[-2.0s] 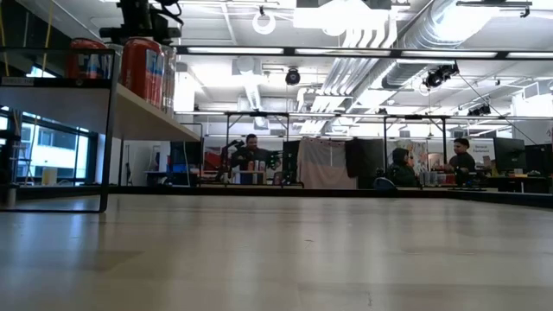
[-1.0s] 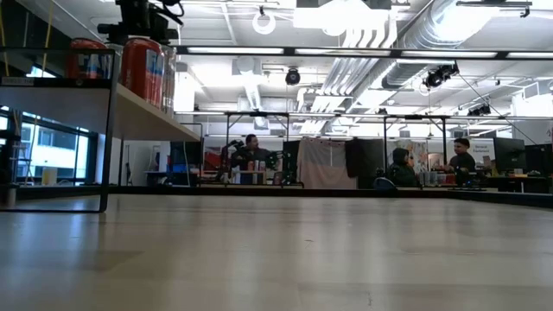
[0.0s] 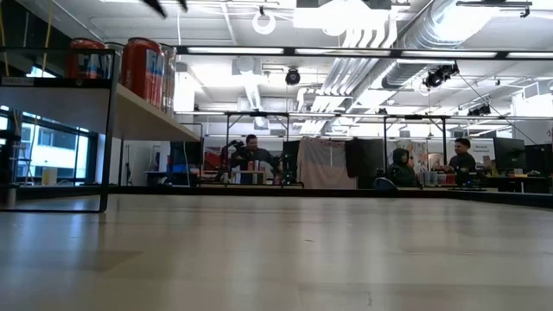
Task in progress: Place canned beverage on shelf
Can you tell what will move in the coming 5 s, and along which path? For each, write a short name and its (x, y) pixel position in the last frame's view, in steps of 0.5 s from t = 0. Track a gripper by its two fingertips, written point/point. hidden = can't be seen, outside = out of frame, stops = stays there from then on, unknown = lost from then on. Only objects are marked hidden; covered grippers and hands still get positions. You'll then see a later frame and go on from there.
robot's left gripper: (163, 10)/(183, 5) outside outside outside outside outside outside outside outside outside outside
robot's right gripper: outside/(363, 1) outside/(389, 12) outside/(468, 32) outside outside outside outside outside outside outside outside

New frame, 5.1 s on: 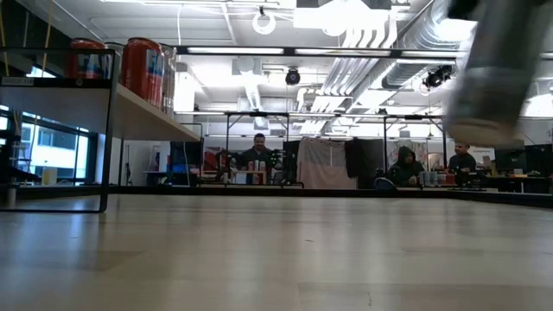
white Celsius can: (496, 64) (348, 100) (327, 119) (305, 138) (332, 143) (329, 152) (322, 156) (313, 157) (294, 157) stops
robot's right gripper: outside/(508, 45) (382, 80)/(354, 87) (313, 101)/(291, 103) (324, 123)/(302, 121) (358, 117)/(329, 122) (352, 131)/(323, 135) (343, 133)/(311, 134) (333, 134)/(302, 128) (306, 130)/(280, 117) (301, 104)/(283, 91) (326, 52)/(331, 47)

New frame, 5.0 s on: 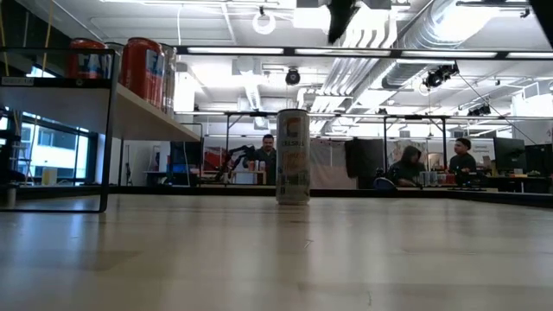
white Celsius can: (293, 157) (293, 157) (293, 157) (293, 157) (293, 157) (293, 157) (292, 157) (291, 158) (291, 158) (289, 146) (265, 108)
robot's left gripper: outside outside (292, 42)/(295, 23) (288, 78)/(292, 67) (295, 88)/(297, 74) (301, 101)/(305, 95) (301, 114)/(304, 108) (295, 123)/(299, 119) (294, 129)/(297, 126) (293, 129)/(296, 127) (272, 79)/(281, 73)
robot's right gripper: (329, 47)/(334, 42) (384, 9)/(403, 12) (401, 36)/(423, 37) (398, 40)/(419, 37) (396, 39)/(417, 35) (394, 38)/(415, 35) (393, 38)/(415, 36) (394, 38)/(415, 36) (394, 38)/(415, 36) (392, 37)/(414, 36) (389, 36)/(412, 36)

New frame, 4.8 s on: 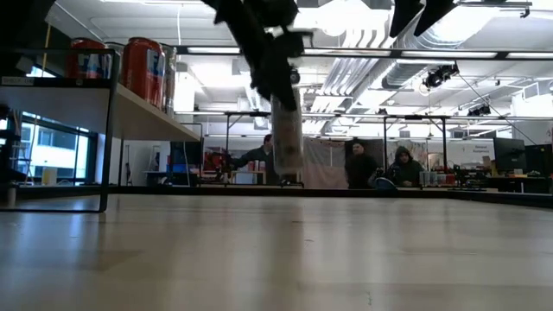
white Celsius can: (287, 131) (241, 81) (206, 68) (186, 70) (179, 76) (179, 80) (190, 83) (200, 85) (222, 91) (226, 97) (242, 92)
robot's left gripper: (286, 106)/(292, 103) (236, 59)/(249, 56) (193, 52)/(208, 50) (171, 47)/(189, 47) (170, 60)/(188, 60) (167, 57)/(186, 58) (170, 60)/(189, 61) (183, 65)/(202, 65) (217, 63)/(236, 59) (219, 76)/(237, 74) (233, 70)/(251, 67)
robot's right gripper: (392, 37)/(414, 36) (387, 35)/(409, 35) (384, 34)/(407, 36) (363, 19)/(385, 25) (353, 9)/(374, 17) stops

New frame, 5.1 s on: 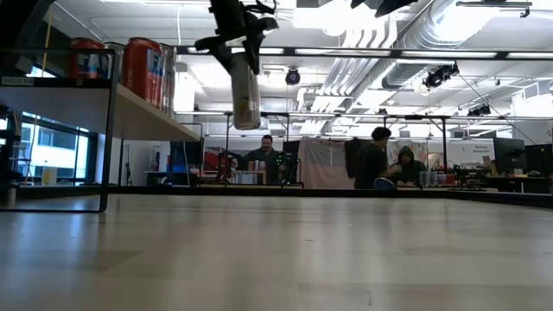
white Celsius can: (245, 91) (237, 86) (202, 84) (176, 84) (172, 90) (173, 94) stops
robot's left gripper: (235, 70)/(253, 65) (240, 78)/(258, 73) (187, 59)/(205, 56) (165, 63)/(184, 63) (159, 67)/(179, 68) (160, 74)/(181, 75) (161, 74)/(186, 75) stops
robot's right gripper: (352, 8)/(373, 18) (342, 16)/(364, 26) (324, 26)/(346, 38) (317, 24)/(339, 36) (312, 19)/(335, 31) stops

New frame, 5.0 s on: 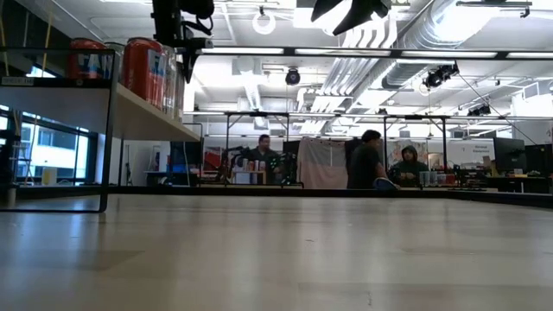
robot's left gripper: (161, 75)/(186, 75) (162, 76)/(185, 76) (160, 76)/(184, 76) (163, 76)/(181, 76) (167, 78)/(182, 76) (169, 78)/(184, 76) (169, 79)/(186, 76) (168, 79)/(187, 75) (173, 69)/(192, 64) (156, 54)/(177, 51) (177, 58)/(197, 55)

